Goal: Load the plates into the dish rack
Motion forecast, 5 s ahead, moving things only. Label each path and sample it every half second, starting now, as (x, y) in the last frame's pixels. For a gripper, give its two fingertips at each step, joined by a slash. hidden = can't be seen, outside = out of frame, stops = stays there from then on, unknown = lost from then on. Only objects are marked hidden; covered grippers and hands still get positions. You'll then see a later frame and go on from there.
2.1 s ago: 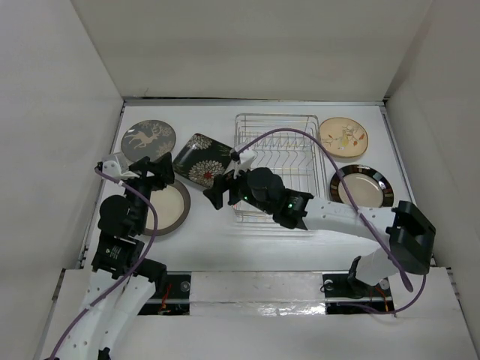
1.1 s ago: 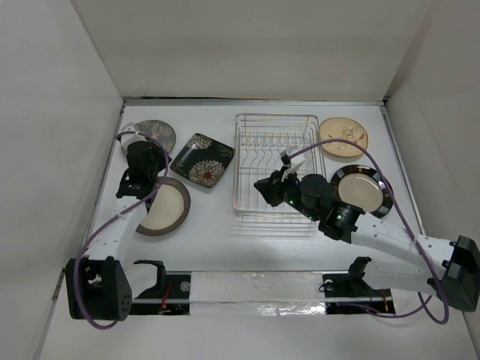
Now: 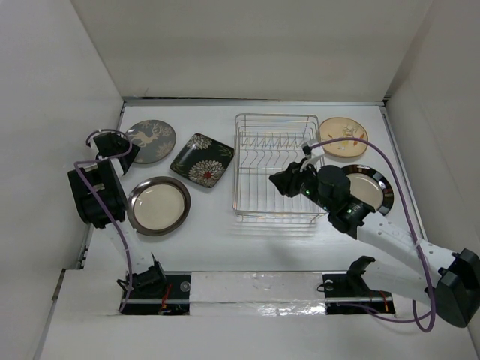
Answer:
grey reindeer plate: (149, 141) (152, 139) (153, 139) (150, 136) (141, 126) (154, 125) (173, 130) (189, 144) (202, 154) (229, 147) (262, 128)
robot's left gripper: (131, 159)/(138, 148) (134, 154)/(135, 151) (135, 152)/(136, 149) (131, 146)/(131, 144) (118, 133)/(119, 131) (116, 127)/(117, 126) (143, 139)/(143, 138) (158, 144)/(159, 143) (171, 154)/(171, 154) (194, 159)/(203, 159) (211, 171)/(223, 176)
robot's right gripper: (269, 176)/(274, 174) (272, 174)/(277, 172) (274, 173)/(279, 171) (274, 172)/(279, 171) (271, 175)/(276, 173) (247, 160)/(264, 155) (224, 139)/(242, 132) (213, 146)/(226, 140) (215, 146)/(216, 146) (248, 132)/(250, 131) (283, 120)/(285, 120)

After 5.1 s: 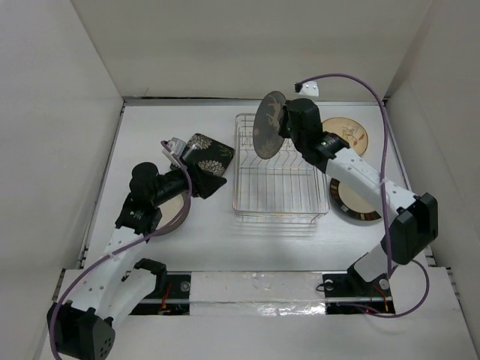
grey reindeer plate: (269, 124) (263, 128) (255, 138) (251, 143) stops
plate with dark striped rim: (361, 192) (361, 192) (361, 192) (361, 192) (361, 192) (361, 192) (361, 192) (361, 192) (364, 188) (376, 186) (337, 143)
robot's right gripper: (282, 119)/(284, 119) (274, 121)/(276, 121) (263, 130)/(265, 129) (258, 134)/(261, 134) (250, 125)/(270, 125) (357, 152)/(357, 152) (397, 197)/(405, 218) (375, 196)/(380, 212) (375, 200)/(375, 200) (392, 199)/(392, 199) (391, 138)/(391, 138)

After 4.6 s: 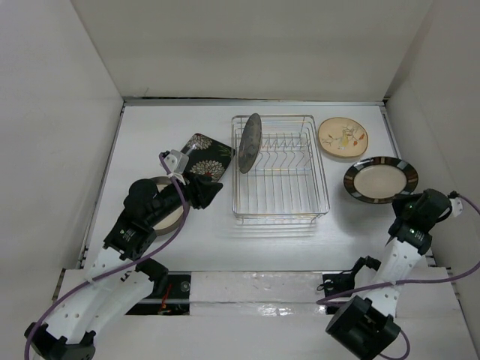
plate with dark striped rim: (381, 180) (330, 137) (300, 125) (283, 132) (270, 137) (262, 140) (258, 141) stops
robot's right gripper: (396, 194)/(396, 194) (378, 130)/(378, 130) (320, 126)/(320, 126) (297, 125)/(297, 125) (282, 127)/(282, 127) (270, 131)/(270, 131) (261, 138)/(266, 139) (300, 125)/(306, 127) (351, 140)/(361, 152) (352, 153)/(357, 165) (349, 152)/(349, 152)

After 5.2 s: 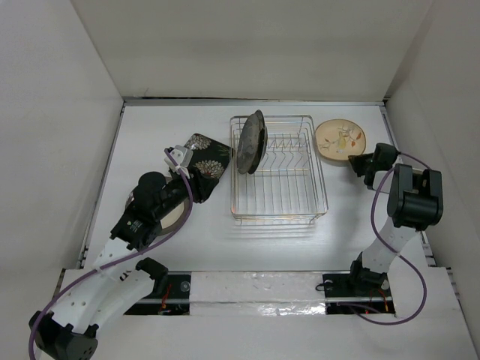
beige bird plate: (340, 139) (340, 101) (300, 107) (286, 127) (278, 132) (283, 132) (276, 138) (270, 143) stops
robot's left gripper: (211, 175)/(218, 179) (210, 175)/(218, 179) (209, 175)/(217, 179) (209, 176)/(217, 180) (208, 177)/(216, 181) (210, 178)/(218, 183) (211, 179)/(219, 184) (212, 179)/(219, 184) (211, 178)/(218, 182) (180, 168)/(182, 169) (159, 164)/(168, 166)
robot's right gripper: (352, 157)/(352, 157) (367, 123)/(367, 123) (322, 113)/(322, 113) (307, 127)/(307, 127) (299, 131)/(299, 131) (304, 128)/(305, 128) (293, 133)/(293, 133) (277, 138)/(280, 138) (276, 140)/(284, 142) (217, 159)/(217, 159) (179, 204)/(195, 199)

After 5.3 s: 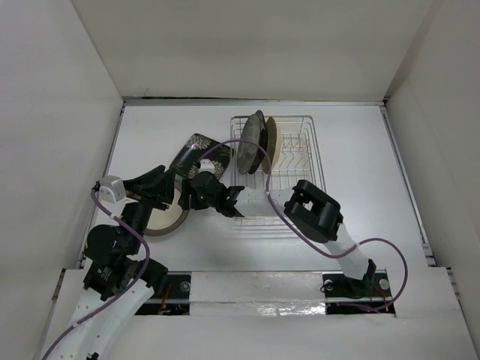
cream plate with metallic brown rim: (158, 205) (152, 211) (159, 195) (212, 142) (289, 108) (312, 119) (302, 131) (292, 133) (284, 135) (281, 139) (281, 142)
robot's left gripper: (164, 164)/(174, 166) (166, 164)/(175, 166) (156, 165)/(166, 167) (154, 165)/(165, 166) (166, 163)/(177, 165) (170, 163)/(181, 165) (172, 164)/(183, 166) (171, 165)/(182, 167) (179, 165)/(189, 166) (189, 167)/(200, 169) (196, 168)/(211, 168)
robot's right gripper: (180, 202)/(194, 200) (174, 203)/(174, 203) (181, 196)/(182, 195) (228, 131)/(228, 131) (327, 106)/(327, 107) (336, 128)/(336, 128) (320, 131)/(320, 131) (307, 128)/(308, 128) (296, 126)/(297, 126) (289, 130)/(291, 130) (280, 126)/(293, 127)

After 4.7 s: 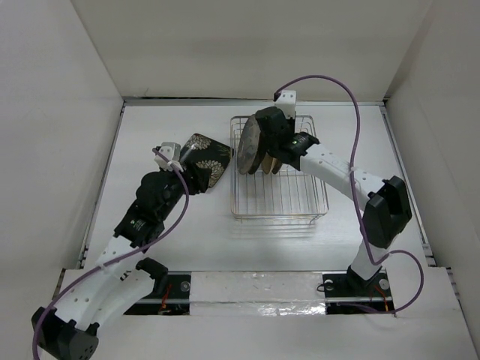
black square floral plate: (203, 160) (203, 160) (203, 160) (203, 160) (203, 160) (204, 155) (188, 177) (184, 175) (186, 163) (193, 161) (203, 162)
robot's left gripper: (195, 168)/(210, 169) (198, 168)/(215, 164) (194, 170)/(196, 168) (194, 188)/(201, 181) (194, 180)/(202, 172) (194, 172)/(196, 170) (168, 187)/(170, 185) (162, 186)/(164, 185) (160, 172)/(162, 171) (163, 167)/(165, 166) (170, 166)/(172, 165)
robot's right gripper: (281, 128)/(288, 129) (296, 122)/(312, 125) (310, 146)/(310, 146) (315, 151)/(316, 151) (319, 150)/(320, 151) (327, 148)/(328, 148) (319, 150)/(321, 150) (281, 162)/(292, 160) (243, 166)/(259, 158) (221, 162)/(239, 152) (214, 166)/(223, 160)

